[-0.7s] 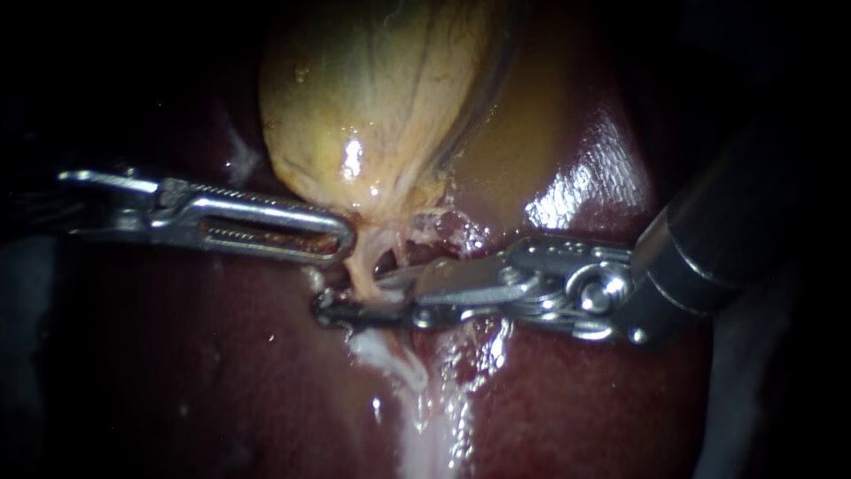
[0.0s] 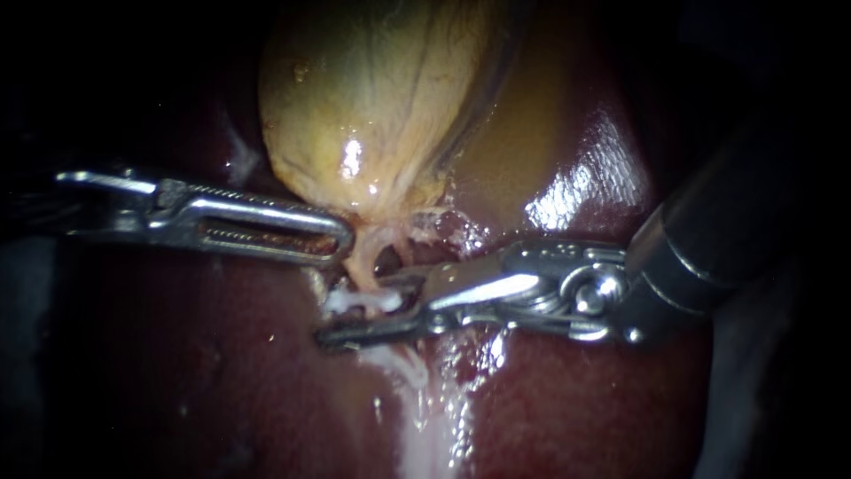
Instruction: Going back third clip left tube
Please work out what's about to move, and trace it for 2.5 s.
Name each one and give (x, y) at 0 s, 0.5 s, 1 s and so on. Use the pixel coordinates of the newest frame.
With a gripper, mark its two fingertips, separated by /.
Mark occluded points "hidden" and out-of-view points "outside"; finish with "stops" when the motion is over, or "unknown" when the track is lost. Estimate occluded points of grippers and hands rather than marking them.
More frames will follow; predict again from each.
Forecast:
white surgical clip: (364, 301) (363, 292) (362, 291) (377, 290) (392, 288) (402, 287)
left gripper: (354, 237)/(343, 251) (349, 234)/(339, 249) (347, 232)/(336, 247) (373, 228)/(362, 244) (398, 224)/(388, 240) (414, 222)/(403, 238)
right gripper: (318, 338)/(364, 277) (352, 340)/(390, 272) (441, 341)/(464, 261) (470, 333)/(485, 250) (499, 326)/(505, 238) (516, 322)/(517, 232)

